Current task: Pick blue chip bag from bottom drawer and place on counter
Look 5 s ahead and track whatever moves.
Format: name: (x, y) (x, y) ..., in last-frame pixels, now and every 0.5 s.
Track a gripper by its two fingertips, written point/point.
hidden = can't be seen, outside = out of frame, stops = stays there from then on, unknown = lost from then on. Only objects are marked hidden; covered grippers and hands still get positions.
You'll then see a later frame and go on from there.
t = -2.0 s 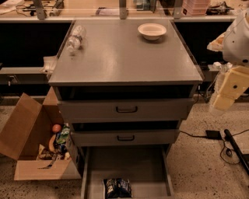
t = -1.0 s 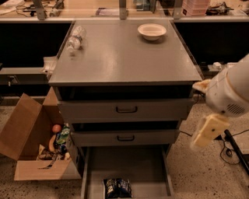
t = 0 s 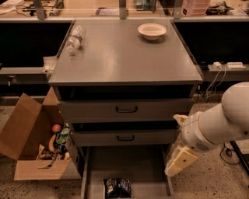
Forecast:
robot gripper: (174, 116)/(168, 174) (153, 138)/(143, 187) (139, 157)/(128, 197) (136, 157)/(127, 197) (131, 155)/(123, 192) (127, 162)/(119, 194) (122, 168)/(114, 197) (121, 171)/(113, 196) (118, 175)/(110, 193) (115, 178)/(111, 189) (114, 178)/(111, 186)

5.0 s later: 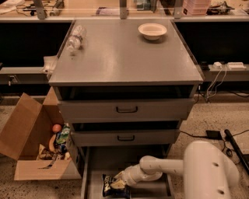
blue chip bag: (116, 187) (122, 179) (123, 176) (124, 165) (127, 155) (131, 145) (134, 137) (148, 111) (161, 90) (169, 75) (169, 69)
robot gripper: (114, 178)/(111, 186) (122, 170)/(120, 177) (124, 167)/(122, 173) (125, 158)/(124, 165) (129, 148)/(128, 156) (134, 138)/(133, 147) (137, 131)/(136, 139) (151, 106)/(149, 114) (164, 84)/(161, 93) (172, 69)/(170, 78) (172, 62)/(169, 72)

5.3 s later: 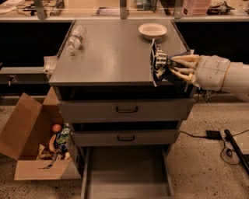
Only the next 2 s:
blue chip bag: (169, 65) (163, 51) (158, 37) (151, 40) (149, 52)
robot gripper: (171, 58)/(169, 68) (163, 42)/(162, 53) (155, 26)/(156, 37) (150, 25)/(149, 40) (150, 24)/(143, 51)

